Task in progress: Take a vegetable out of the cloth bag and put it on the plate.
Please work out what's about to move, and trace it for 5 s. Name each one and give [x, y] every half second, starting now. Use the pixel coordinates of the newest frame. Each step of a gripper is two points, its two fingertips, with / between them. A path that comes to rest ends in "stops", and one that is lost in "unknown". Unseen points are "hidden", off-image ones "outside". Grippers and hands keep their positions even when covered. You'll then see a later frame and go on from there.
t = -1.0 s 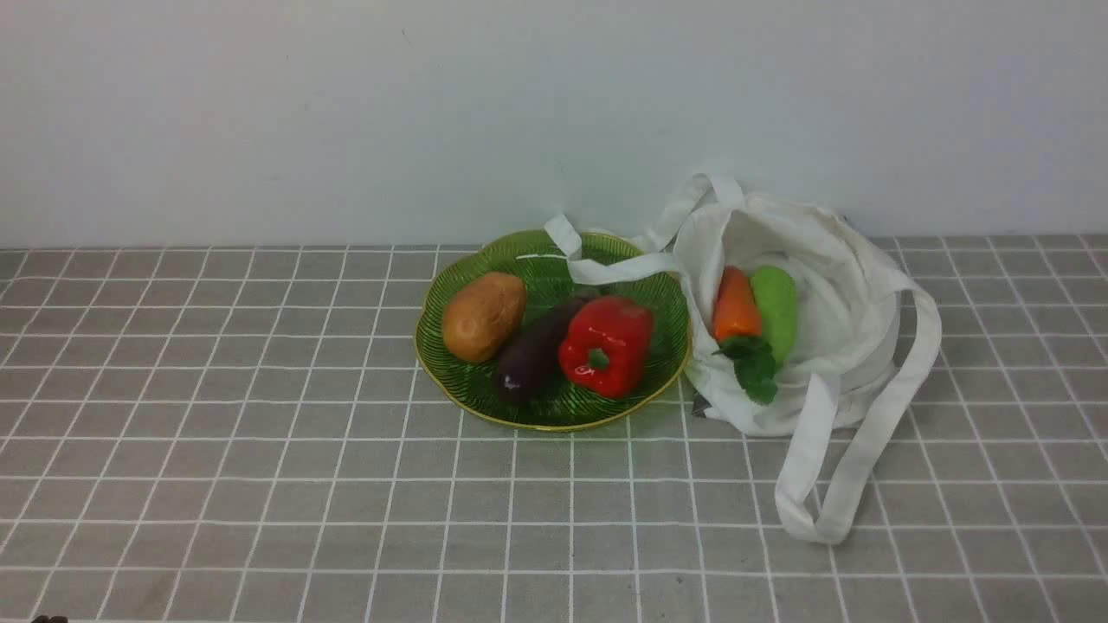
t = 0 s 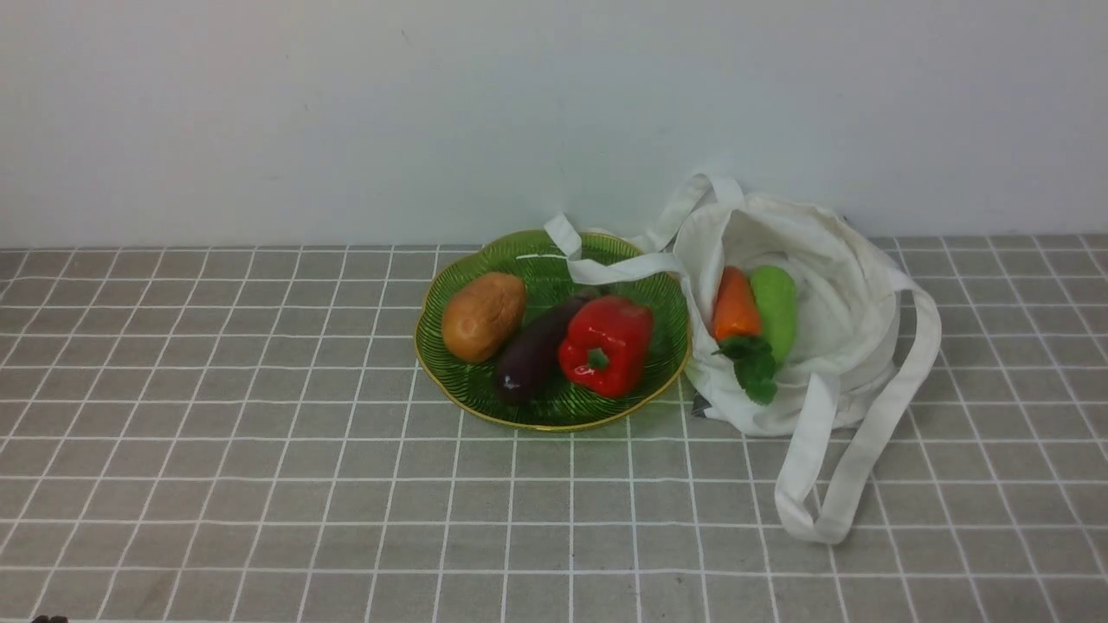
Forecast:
green cucumber: [774, 313] [774, 313] [774, 313] [774, 313] [773, 315] [771, 319] [769, 322] [804, 274] [839, 225] [833, 178] [545, 222]
robot's right gripper: outside outside outside outside outside [933, 385]/[936, 385] [760, 323]/[787, 325] [749, 314]/[802, 317] [767, 325]/[809, 324] [800, 208]/[851, 203] [535, 250]/[577, 236]

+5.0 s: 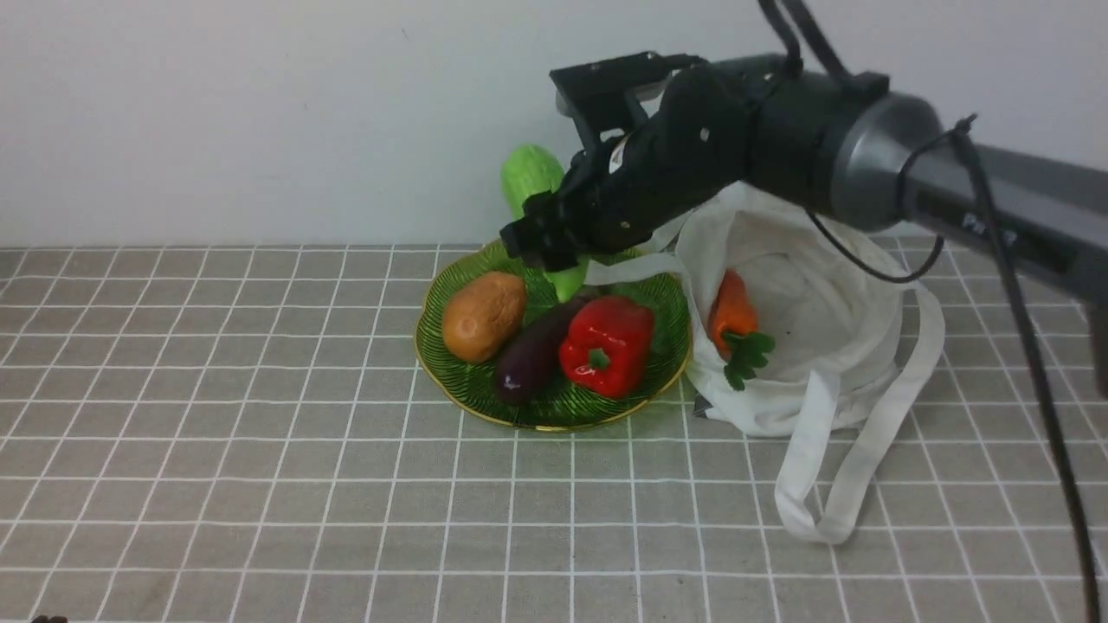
green cucumber: [545, 222] [544, 273] [535, 280] stops
robot's right gripper: [535, 250]/[577, 236] [520, 263]/[577, 251] [540, 152]/[602, 132] outside outside outside outside outside outside stops

